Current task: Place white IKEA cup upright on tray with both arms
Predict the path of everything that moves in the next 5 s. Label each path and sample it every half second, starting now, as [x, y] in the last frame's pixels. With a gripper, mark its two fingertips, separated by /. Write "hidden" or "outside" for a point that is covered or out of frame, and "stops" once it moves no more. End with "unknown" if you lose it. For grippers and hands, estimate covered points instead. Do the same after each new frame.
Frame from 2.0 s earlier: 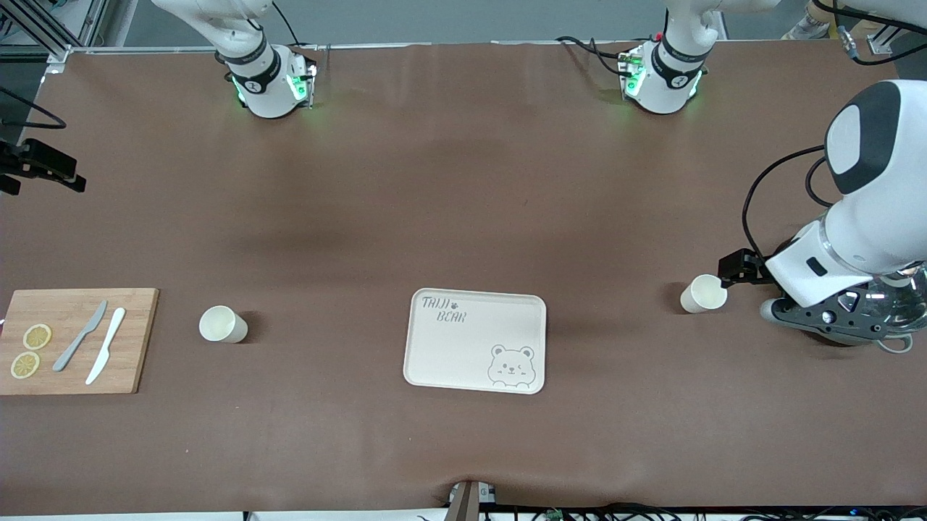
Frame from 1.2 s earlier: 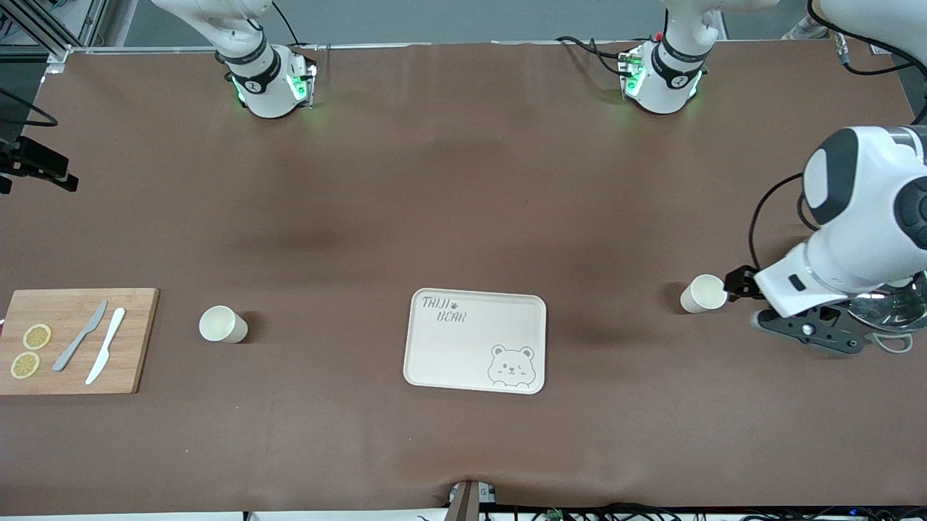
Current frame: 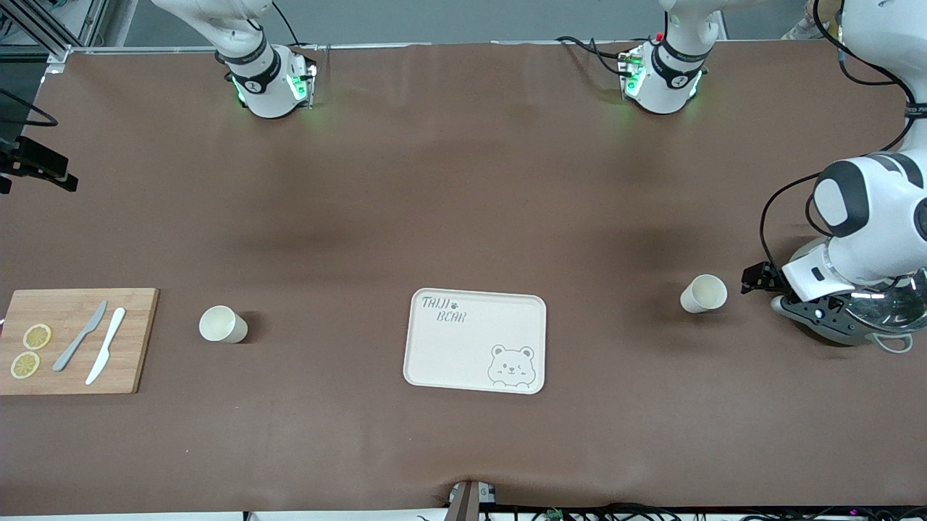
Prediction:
white cup: [702, 294] [702, 294] [702, 294] [702, 294] [702, 294] [656, 294] [608, 295] [573, 304] [548, 321] [525, 336] [515, 341]
robot's left gripper: [745, 291]/[787, 308] [730, 292]/[770, 308] [723, 293]/[764, 309] [713, 300]/[752, 315] [711, 304]/[737, 313] [712, 315]/[714, 315] [632, 302]/[633, 302] [567, 306]/[568, 306] [545, 325]/[547, 325] [537, 336]/[538, 336] [523, 342]/[524, 342]
robot's right gripper: [13, 188]/[74, 186] [10, 188]/[72, 186] [10, 189]/[72, 186] [11, 189]/[73, 187] [12, 190]/[74, 188] outside/[35, 217] [37, 211]/[96, 207] [34, 211]/[95, 208] [40, 237]/[101, 230] [81, 290]/[135, 282] [105, 320]/[150, 311]

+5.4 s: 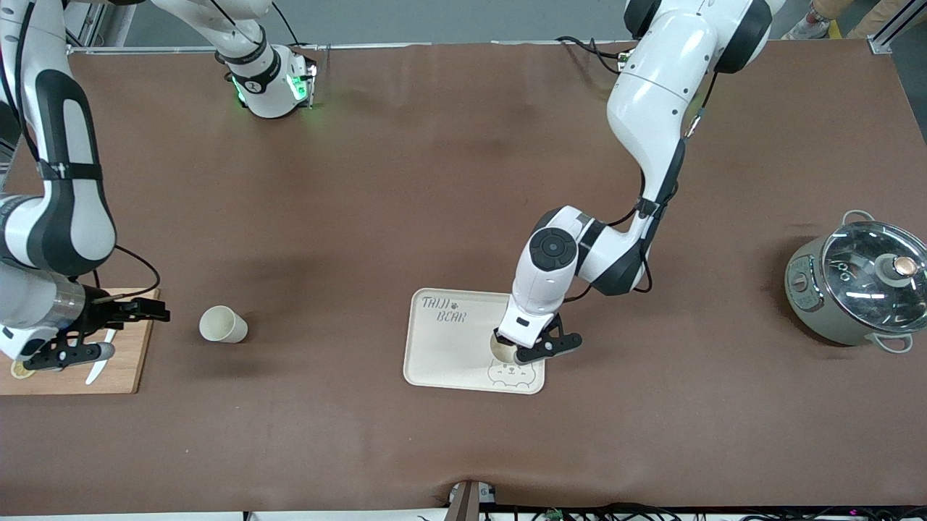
robot's left gripper: [518, 345]/[519, 345] [518, 345]/[520, 345] [517, 345]/[519, 344] [508, 348]/[529, 343] [500, 353]/[539, 341] [520, 353]/[560, 340] [588, 356]/[633, 350] [679, 361]/[725, 362] [699, 322]/[748, 322] [765, 246]/[822, 250] [756, 188]/[814, 195]
robot's right gripper: [122, 325]/[165, 317] [146, 328]/[186, 320] [162, 329]/[202, 321] [173, 329]/[212, 321] [179, 326]/[218, 318] [184, 324]/[222, 317] [184, 325]/[222, 317] [188, 324]/[223, 317] [203, 323]/[214, 321] [210, 319]/[212, 319] [200, 320]/[202, 320]

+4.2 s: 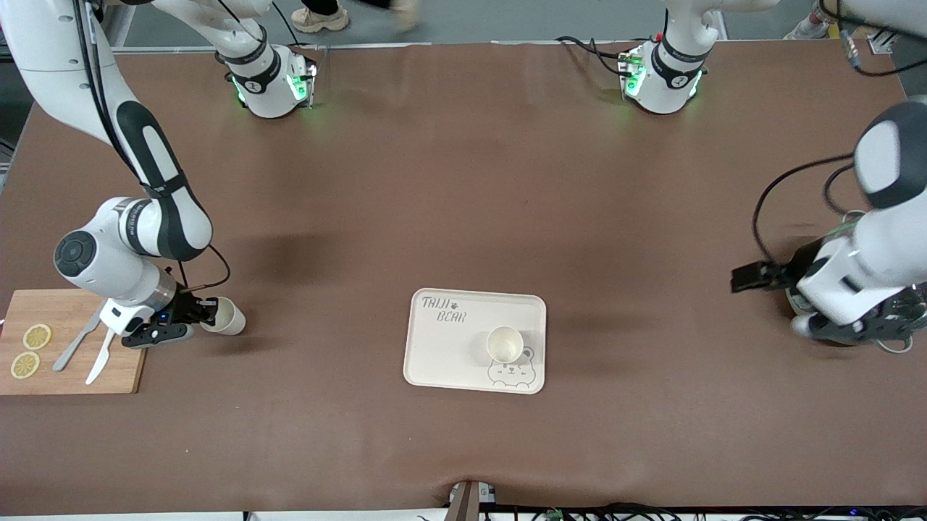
white cup: [222, 316] [222, 316] [222, 317] [343, 309] [432, 317] [439, 322] [437, 326] [434, 331] stops
robot's left gripper: [736, 287]/[789, 289] [765, 210]/[822, 215] [751, 192]/[808, 199] [752, 194]/[812, 203] [766, 192]/[826, 202] [767, 202]/[826, 208] [775, 207]/[834, 212] stops
robot's right gripper: [209, 322]/[211, 322] [206, 320]/[208, 319] [212, 320]/[214, 320] [335, 304]/[337, 304] [422, 315]/[423, 316] [428, 323]/[430, 324] [424, 327]/[426, 327] [422, 331]/[423, 332] [423, 333]/[424, 333] [408, 330]/[433, 338] [339, 274]/[386, 284]

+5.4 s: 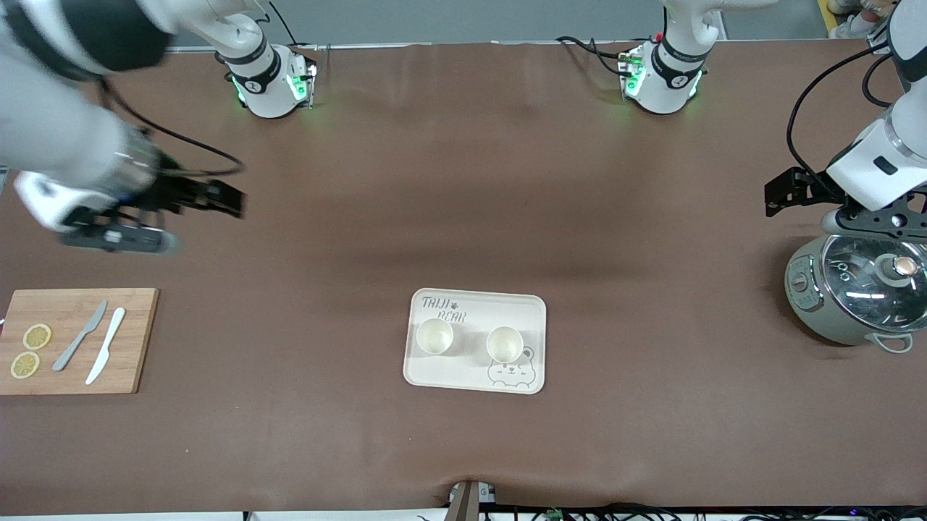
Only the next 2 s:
robot's right gripper: [177, 206]/[233, 209] [11, 191]/[70, 192] [34, 200]/[92, 200] stops

